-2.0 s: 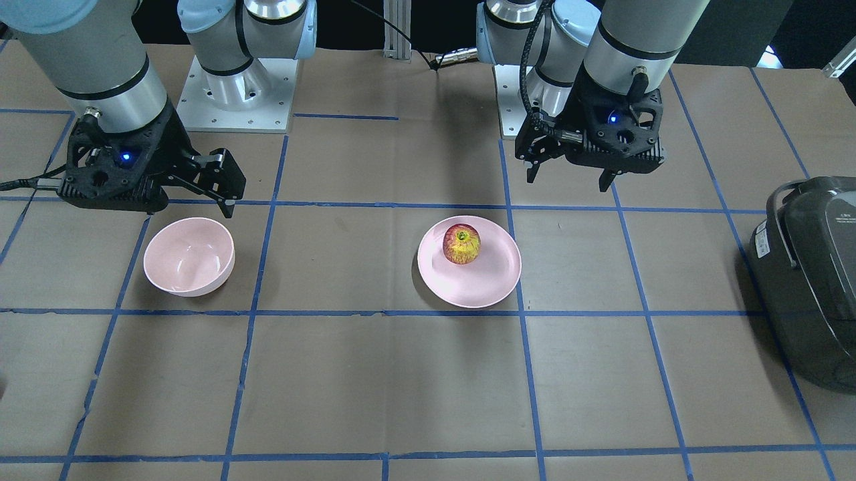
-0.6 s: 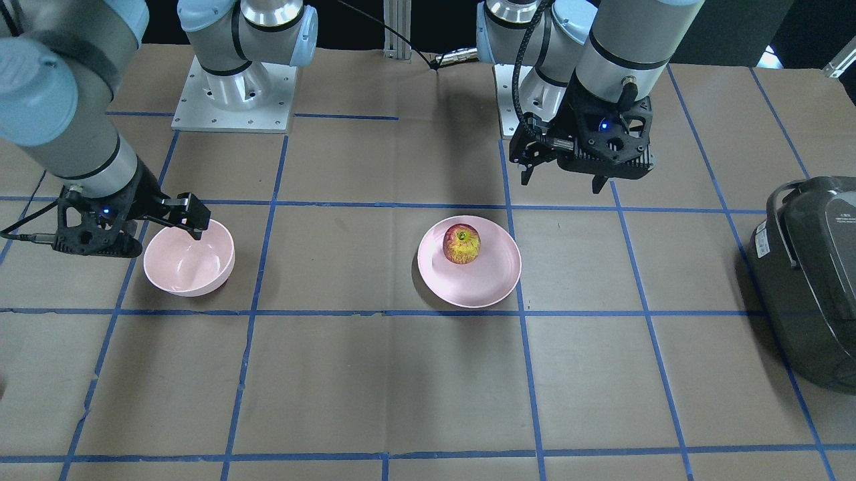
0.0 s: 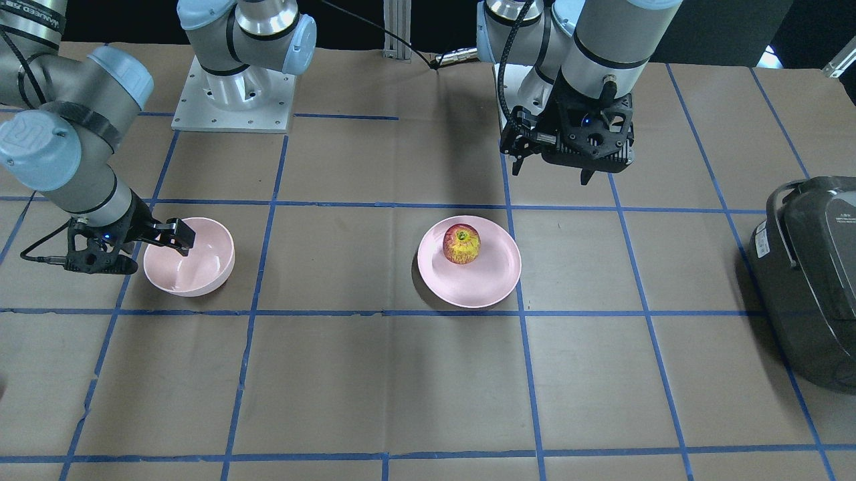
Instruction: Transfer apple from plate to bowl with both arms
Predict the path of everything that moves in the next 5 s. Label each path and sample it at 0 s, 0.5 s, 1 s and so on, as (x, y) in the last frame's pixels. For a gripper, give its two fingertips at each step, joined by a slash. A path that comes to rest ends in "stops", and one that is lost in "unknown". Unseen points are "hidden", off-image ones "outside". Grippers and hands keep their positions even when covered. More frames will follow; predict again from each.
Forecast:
pink bowl: (189, 257) (193, 252) (205, 251) (237, 259) (275, 266) (309, 271) stops
robot's left gripper: (580, 180)/(518, 171) (556, 195)/(501, 189) (519, 219)/(468, 214) (500, 226)/(452, 223) (491, 229)/(445, 228) (481, 237)/(435, 235) (480, 249)/(434, 246) (480, 256)/(435, 252) (475, 258)/(440, 255) (472, 255)/(444, 253) (463, 257)/(433, 257)
robot's right gripper: (184, 251)/(133, 248) (171, 250)/(146, 250) (161, 251)/(159, 251) (216, 256)/(213, 256) (267, 263)/(265, 263) (282, 266)/(257, 263) (251, 280)/(201, 273) (214, 241)/(155, 232) (199, 237)/(137, 225) (193, 235)/(129, 223) (210, 230)/(144, 220)

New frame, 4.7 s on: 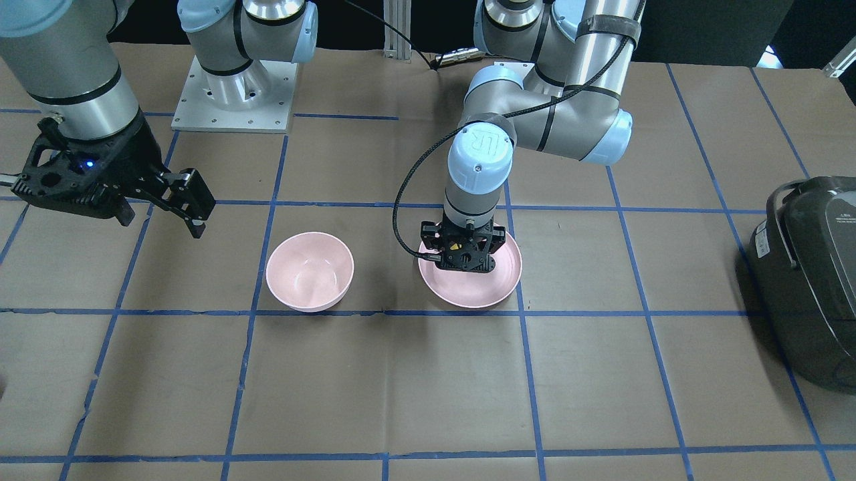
robot's left gripper: (472, 256)/(443, 254) (449, 257)/(419, 258) (387, 265)/(355, 270) (341, 266)/(309, 272) (335, 272)/(304, 277) (338, 271)/(295, 279) (345, 271)/(291, 278) (412, 256)/(353, 257) (534, 185)/(471, 178) (564, 169)/(503, 165) (565, 170)/(504, 166)
robot's right gripper: (198, 233)/(133, 222) (212, 229)/(147, 220) (215, 229)/(149, 222) (216, 231)/(150, 224) (208, 233)/(142, 225) (206, 234)/(141, 224) (211, 229)/(145, 221) (218, 224)/(152, 217) (220, 223)/(155, 216) (226, 222)/(161, 216) (238, 218)/(172, 213)

